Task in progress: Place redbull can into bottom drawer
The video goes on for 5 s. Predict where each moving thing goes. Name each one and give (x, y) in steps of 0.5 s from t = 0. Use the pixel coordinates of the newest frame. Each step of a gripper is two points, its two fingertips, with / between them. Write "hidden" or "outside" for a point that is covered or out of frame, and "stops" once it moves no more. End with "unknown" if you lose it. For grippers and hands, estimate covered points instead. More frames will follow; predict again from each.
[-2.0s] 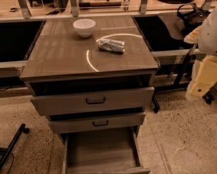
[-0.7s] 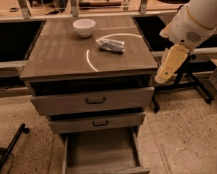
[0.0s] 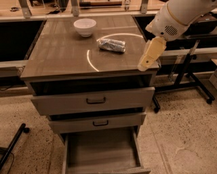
silver Red Bull can: (111, 46) (111, 46) (111, 46) (111, 46) (111, 46) (111, 46) (110, 46) (107, 47) (103, 48) (104, 51) (104, 55)
robot gripper with yellow fingers: (141, 69)/(147, 29) (129, 65)/(138, 31) (124, 64)/(135, 31) (121, 61)/(131, 31) (117, 58)/(128, 31) (112, 58)/(120, 33) (107, 57)/(113, 37) (105, 55)/(109, 40) (104, 52)/(105, 42) (105, 56)/(106, 46) (105, 59)/(107, 49)

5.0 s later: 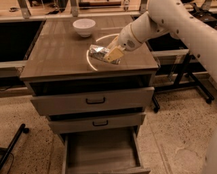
silver Red Bull can: (104, 55) (103, 59) (101, 68) (101, 82) (101, 97) (102, 101) (104, 108) (104, 121) (103, 132) (102, 138) (102, 140)
robot gripper with yellow fingers: (105, 59)/(107, 49) (105, 63)/(106, 53) (103, 72)/(103, 60) (103, 88)/(103, 76) (103, 103)/(103, 91) (103, 106)/(103, 94) (106, 114)/(105, 102) (106, 126)/(105, 114) (105, 136)/(104, 125) (104, 142)/(103, 131) (103, 144)/(102, 134)

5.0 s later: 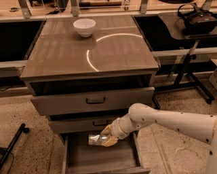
silver Red Bull can: (102, 140) (101, 144) (101, 147) (101, 149) (101, 150) (102, 151) (102, 151) (108, 158) (110, 156) (110, 157) (110, 158)
robot gripper with yellow fingers: (103, 144)/(102, 134) (103, 149)/(101, 138) (102, 151)/(101, 142) (102, 153)/(101, 144) (102, 155)/(103, 145) (102, 156)/(104, 146) (102, 155)/(104, 146) (103, 163)/(106, 142) (105, 170)/(106, 143) (105, 171)/(105, 145) (105, 172)/(103, 146)

